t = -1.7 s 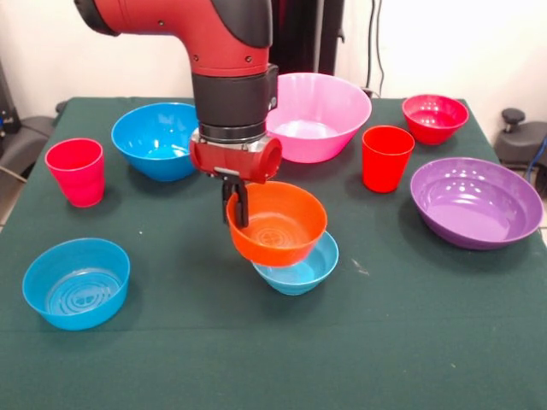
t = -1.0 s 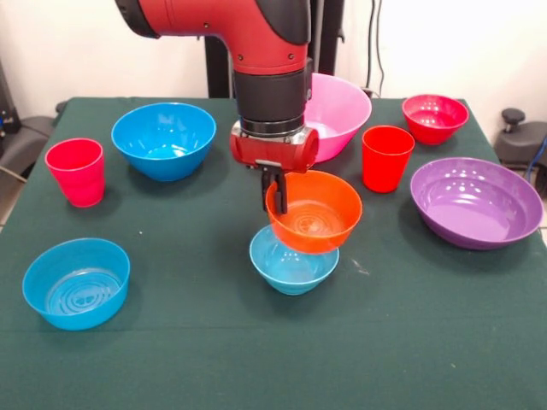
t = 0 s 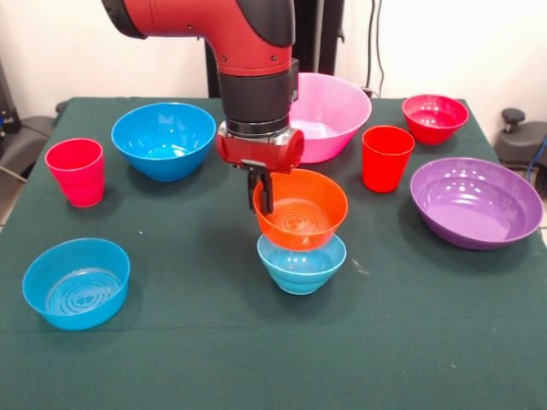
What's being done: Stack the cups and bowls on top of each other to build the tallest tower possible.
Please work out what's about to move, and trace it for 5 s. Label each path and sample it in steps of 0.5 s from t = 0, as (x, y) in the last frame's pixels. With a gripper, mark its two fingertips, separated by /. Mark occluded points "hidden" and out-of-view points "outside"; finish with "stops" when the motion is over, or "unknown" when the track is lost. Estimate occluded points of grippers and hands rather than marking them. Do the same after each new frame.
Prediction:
orange bowl: (300, 210) (293, 212) (310, 215) (344, 220) (338, 229) (313, 241) (309, 243) (298, 238) (292, 235) (294, 237) (296, 239)
small light blue bowl: (302, 258) (302, 262) (302, 262) (302, 262) (302, 262) (302, 262) (302, 262) (292, 259) stops
gripper: (258, 212)/(258, 212) (254, 213)/(254, 213) (275, 218)/(275, 218) (306, 225)/(306, 225) (290, 235)/(290, 235) (271, 244)/(271, 244) (270, 244)/(270, 244) (278, 246)/(257, 241) (282, 247)/(254, 240) (283, 248)/(256, 241) (286, 232)/(259, 225)

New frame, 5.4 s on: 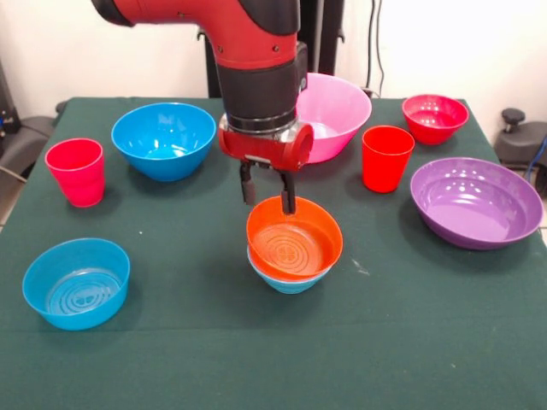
orange bowl: (294, 238) (294, 238) (294, 238) (294, 238) (294, 238) (294, 238) (295, 235) (294, 228) (293, 219) (294, 214) (296, 211)
small light blue bowl: (291, 256) (291, 256) (291, 256) (291, 256) (291, 256) (291, 256) (292, 255) (293, 249) (294, 240) (296, 236) (298, 234)
gripper: (283, 215)/(255, 207) (281, 205)/(252, 197) (282, 205)/(254, 198) (283, 205)/(254, 198) (285, 208)/(257, 200) (292, 213)/(264, 205) (297, 215)/(270, 207) (289, 224)/(262, 217) (282, 231)/(255, 223) (280, 230)/(253, 223) (277, 218)/(250, 210)

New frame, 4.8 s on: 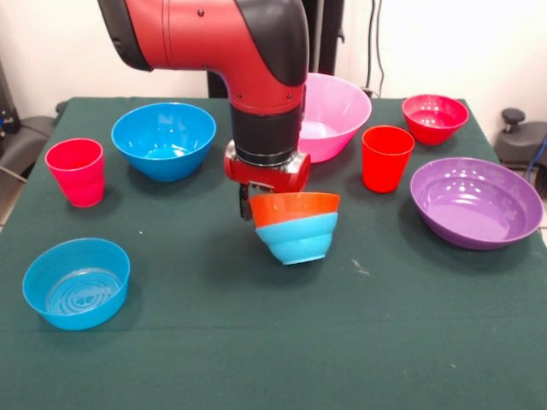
orange bowl: (295, 215) (293, 209) (288, 211) (299, 214) (322, 215) (340, 210) (334, 204) (328, 198) stops
small light blue bowl: (297, 237) (297, 230) (294, 229) (300, 234) (313, 236) (318, 221) (314, 215) (310, 211) stops
gripper: (278, 225)/(250, 218) (278, 199)/(250, 190) (282, 189)/(252, 179) (303, 190)/(272, 181) (317, 214)/(285, 206) (314, 220)/(282, 211) (310, 216)/(279, 207) (303, 206)/(274, 197) (336, 155)/(306, 151) (380, 121)/(348, 125) (369, 161)/(338, 163)

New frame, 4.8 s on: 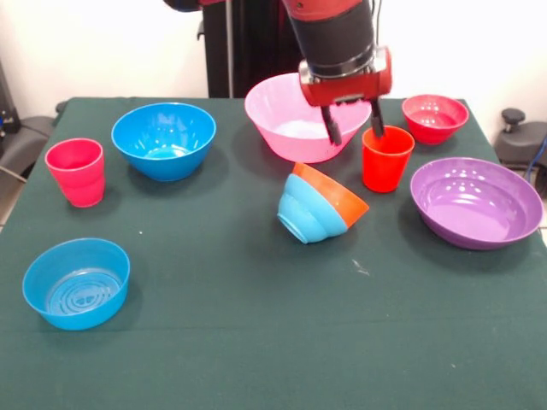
orange bowl: (328, 196) (328, 196) (314, 193) (312, 182) stops
small light blue bowl: (310, 210) (310, 210) (304, 209) (293, 204) stops
gripper: (375, 138)/(343, 142) (361, 179)/(330, 176) (304, 166)/(276, 156) (255, 159)/(229, 145) (250, 163)/(225, 149) (248, 168)/(225, 153) (232, 188)/(209, 174) (259, 196)/(236, 184) (319, 175)/(294, 163) (324, 166)/(300, 152) (268, 183)/(248, 167)

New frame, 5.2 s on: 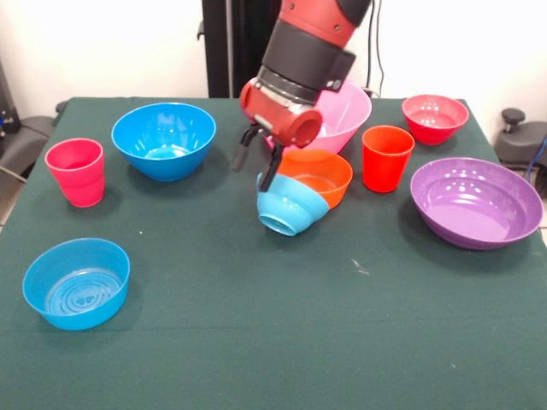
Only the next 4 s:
gripper: (257, 187)/(238, 171) (230, 191)/(214, 175) (234, 173)/(211, 160) (254, 170)/(226, 167) (321, 159)/(290, 162) (368, 128)/(336, 136) (373, 135)/(345, 143) (353, 144)/(331, 151) (315, 139)/(294, 140)

